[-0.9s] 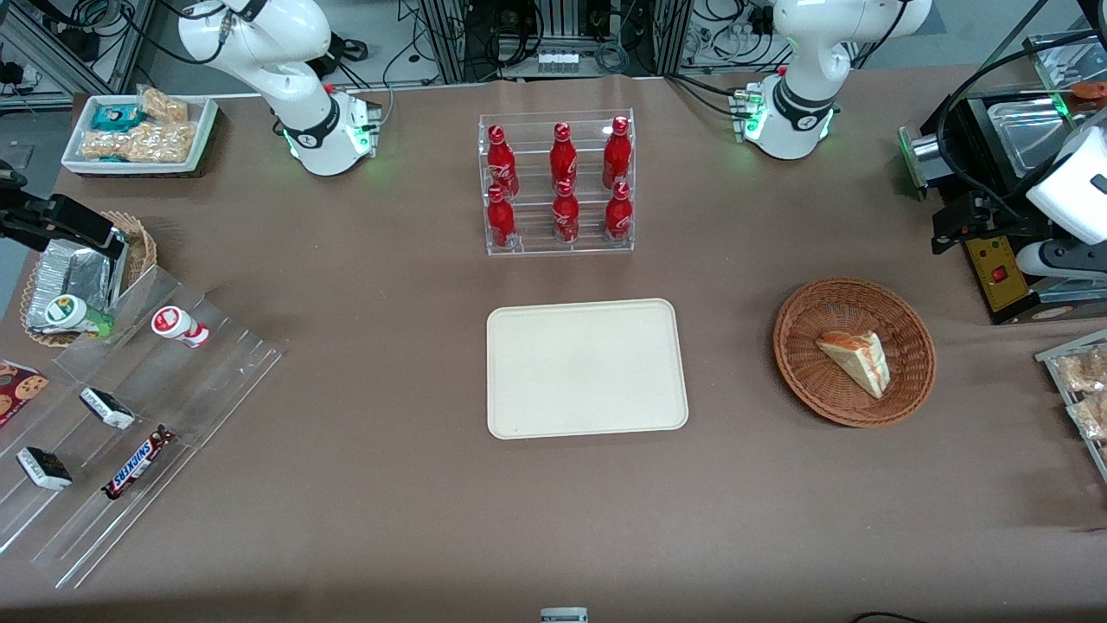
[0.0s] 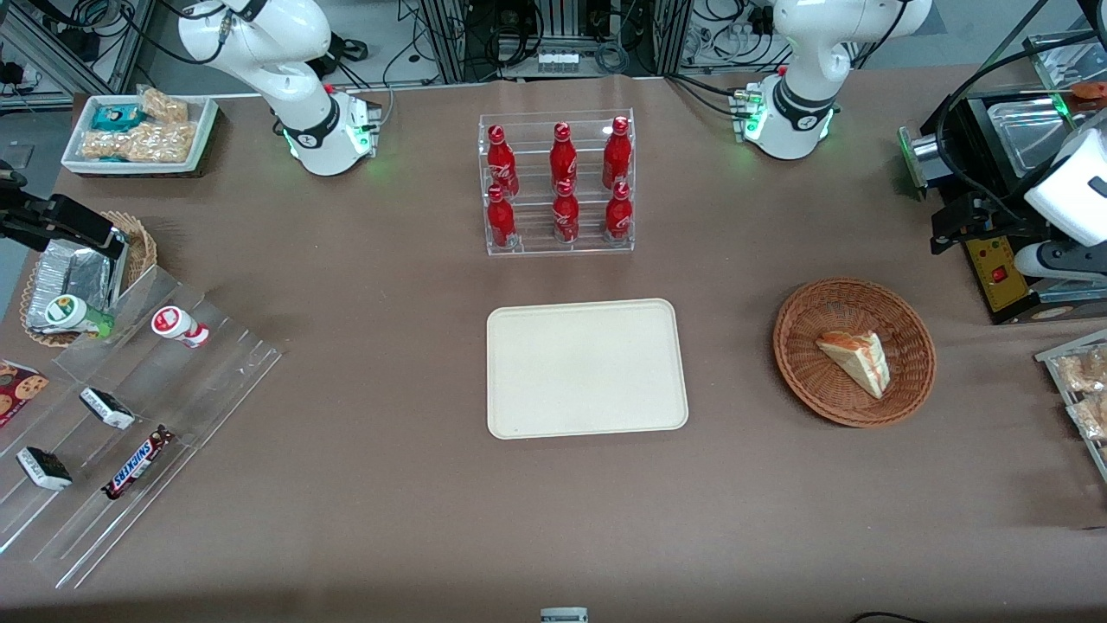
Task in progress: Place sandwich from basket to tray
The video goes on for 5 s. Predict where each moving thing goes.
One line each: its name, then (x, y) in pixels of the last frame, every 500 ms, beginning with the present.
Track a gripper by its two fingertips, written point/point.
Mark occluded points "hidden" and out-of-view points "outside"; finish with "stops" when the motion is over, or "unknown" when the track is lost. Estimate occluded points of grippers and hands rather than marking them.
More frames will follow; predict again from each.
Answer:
triangular sandwich: (858, 360) (858, 360) (858, 360) (858, 360) (858, 360) (858, 360) (858, 365) (826, 370) (699, 372) (608, 372) (583, 370)
gripper: (935, 248)/(1011, 253) (902, 286)/(967, 290) (882, 327)/(937, 327) (881, 346)/(926, 325) (878, 364)/(907, 327) (860, 366)/(882, 328) (861, 359)/(867, 342) (835, 362)/(840, 355) (698, 355)/(705, 351) (596, 354)/(603, 352) (582, 349)/(588, 347)

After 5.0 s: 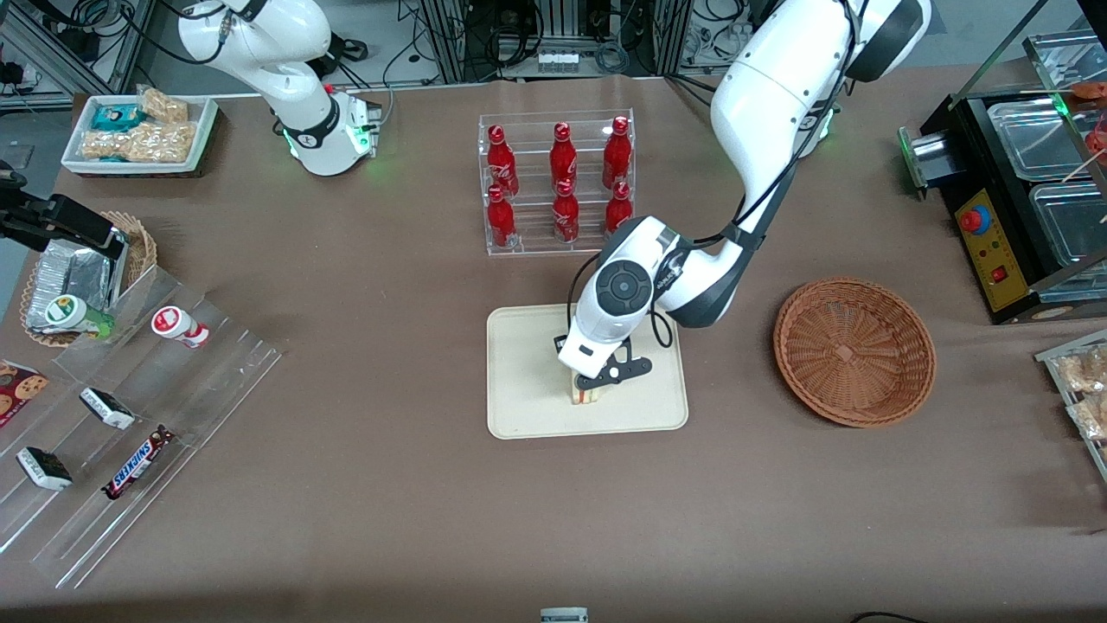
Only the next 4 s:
gripper: (582, 349)/(588, 347) (564, 354)/(597, 346) (609, 351)/(661, 334) (744, 371)/(797, 352) (850, 321)/(910, 311) (920, 282)/(990, 283) (958, 276)/(1031, 279) (960, 265)/(1031, 268) (936, 265)/(1007, 271)

